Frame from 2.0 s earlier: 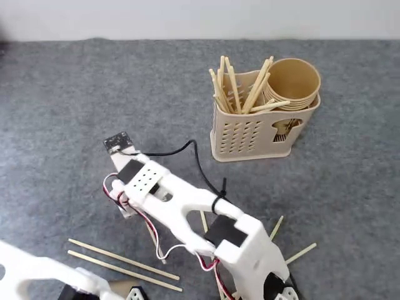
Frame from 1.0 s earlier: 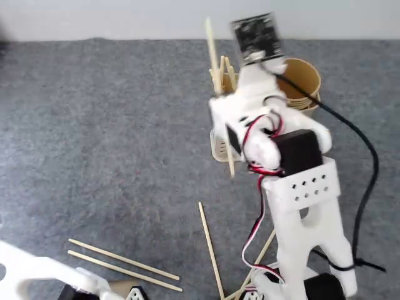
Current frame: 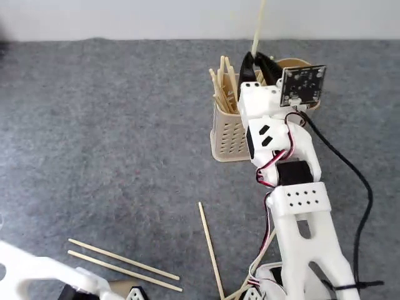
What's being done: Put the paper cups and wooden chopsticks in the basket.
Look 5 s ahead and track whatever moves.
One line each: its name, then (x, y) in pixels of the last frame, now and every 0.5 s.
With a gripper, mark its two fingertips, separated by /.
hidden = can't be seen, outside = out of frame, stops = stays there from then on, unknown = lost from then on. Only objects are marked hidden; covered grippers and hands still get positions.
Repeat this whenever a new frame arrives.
wooden chopstick: (252, 62) (236, 69) (219, 76) stops
wooden chopstick: (212, 253) (212, 253) (212, 253) (212, 253) (212, 253) (211, 249) (209, 223) (223, 150) (249, 58) (249, 100) (247, 107)
right gripper: (249, 52)/(258, 52) (228, 134)/(240, 128) (208, 216)/(223, 205) (201, 245)/(219, 234) (202, 235)/(214, 230) (202, 231)/(208, 228) (190, 191)/(197, 187) (211, 116)/(220, 116) (255, 26)/(271, 30) (251, 66)/(277, 60) (258, 131)/(286, 127)

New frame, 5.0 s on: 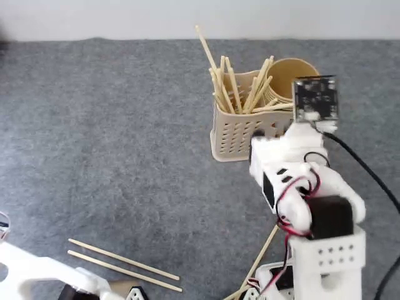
right gripper: (258, 131)/(286, 127) (262, 196)/(284, 196) (259, 221)/(278, 222) (260, 234)/(269, 232) (259, 211)/(267, 210) (254, 206)/(262, 204) (187, 238)/(193, 232) (169, 270)/(173, 261) (152, 277)/(155, 265) (146, 277)/(149, 263) (137, 280)/(141, 263)

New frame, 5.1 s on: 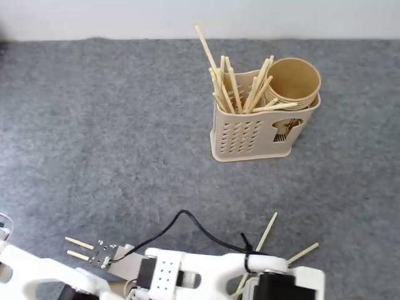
wooden chopstick: (121, 257) (121, 257) (122, 251) (122, 251) (122, 251) (122, 251) (124, 246) (135, 231) (161, 213) (165, 202) (154, 202)
wooden chopstick: (125, 271) (126, 265) (127, 261) (127, 261) (127, 261) (127, 261) (130, 255) (139, 239) (164, 223) (172, 211) (167, 209)
right gripper: (135, 281)/(139, 262) (134, 269)/(137, 261) (162, 253)/(167, 244) (147, 267)/(152, 253) (134, 268)/(139, 253) (134, 267)/(138, 254) (138, 260)/(141, 251) (148, 246)/(152, 240) (175, 234)/(180, 228) (182, 225)/(189, 216) (166, 216)/(176, 203)

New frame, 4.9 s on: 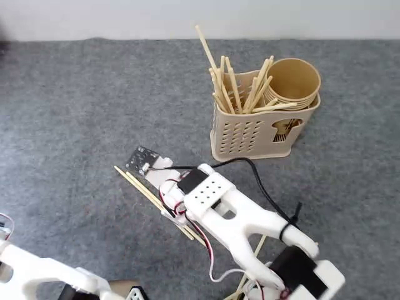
wooden chopstick: (154, 202) (154, 202) (152, 201) (152, 193) (191, 147) (241, 66) (248, 59) (243, 81) (226, 94) (218, 97) (218, 97)
wooden chopstick: (167, 209) (167, 209) (164, 208) (164, 202) (206, 163) (245, 77) (250, 67) (240, 105) (238, 114) stops
left gripper: outside outside outside outside outside outside outside outside (26, 201)/(29, 200) (78, 166)/(80, 165) (182, 181)/(186, 183)
right gripper: (171, 219)/(181, 206) (146, 202)/(156, 192) (143, 198)/(150, 190) (146, 191)/(151, 186) (189, 150)/(199, 145) (237, 31)/(252, 28) (243, 35)/(257, 33) (251, 54)/(293, 46) (296, 107)/(315, 104) (313, 147)/(319, 147) (308, 199)/(316, 199)

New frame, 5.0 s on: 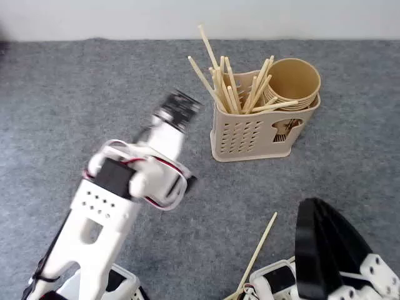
wooden chopstick: (254, 259) (254, 259) (254, 259) (254, 259) (254, 259) (254, 259) (254, 259) (240, 256) (240, 256) (240, 256) (229, 250)
wooden chopstick: (267, 274) (267, 274) (267, 274) (267, 274) (267, 274) (267, 274) (267, 274) (264, 226) (256, 221) (252, 222) (246, 219)
left gripper: (182, 181)/(186, 183) (241, 225)/(244, 228) (266, 239)/(269, 244) (286, 242)/(295, 257) (291, 246)/(300, 264) (289, 242)/(298, 259) (288, 239)/(296, 255) (273, 223)/(281, 234) (266, 211)/(278, 230) (253, 210)/(268, 230) (247, 213)/(257, 225)
right gripper: (308, 199)/(316, 199) (300, 213)/(309, 212) (288, 211)/(296, 209) (283, 211)/(291, 209) (283, 211)/(291, 209) (283, 211)/(291, 209) (283, 211)/(291, 209) (283, 211)/(291, 209) (283, 211)/(291, 209) (280, 211)/(288, 209) (279, 211)/(287, 209)

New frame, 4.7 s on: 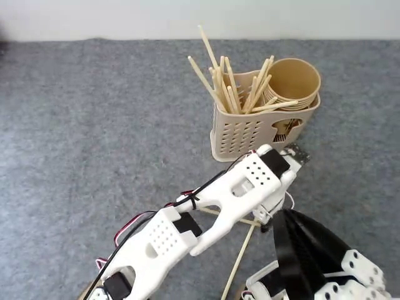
wooden chopstick: (218, 97) (218, 97) (218, 97) (218, 97) (217, 97) (220, 101) (227, 103) stops
wooden chopstick: (240, 256) (222, 247) (216, 237) (213, 217) (220, 204) (235, 195) (237, 201) stops
wooden chopstick: (250, 222) (243, 217) (242, 211) (238, 189) (239, 160) (226, 92) (205, 47) (218, 30) (221, 50) (223, 70) (227, 89)
left gripper: (248, 210)/(264, 230) (246, 215)/(253, 222) (245, 210)/(249, 214) (240, 187)/(244, 190) (238, 159)/(242, 163) (223, 87)/(229, 90) (203, 23)/(212, 25) (211, 3)/(220, 4) (213, 29)/(223, 29) (195, 76)/(203, 76) (173, 126)/(178, 127)
right gripper: (279, 211)/(287, 209) (279, 211)/(287, 209) (279, 211)/(287, 209) (287, 213)/(296, 211) (317, 219)/(326, 218) (296, 200)/(305, 199) (255, 179)/(262, 176) (254, 187)/(261, 185) (278, 182)/(286, 180) (288, 176)/(296, 174) (294, 172)/(302, 170)

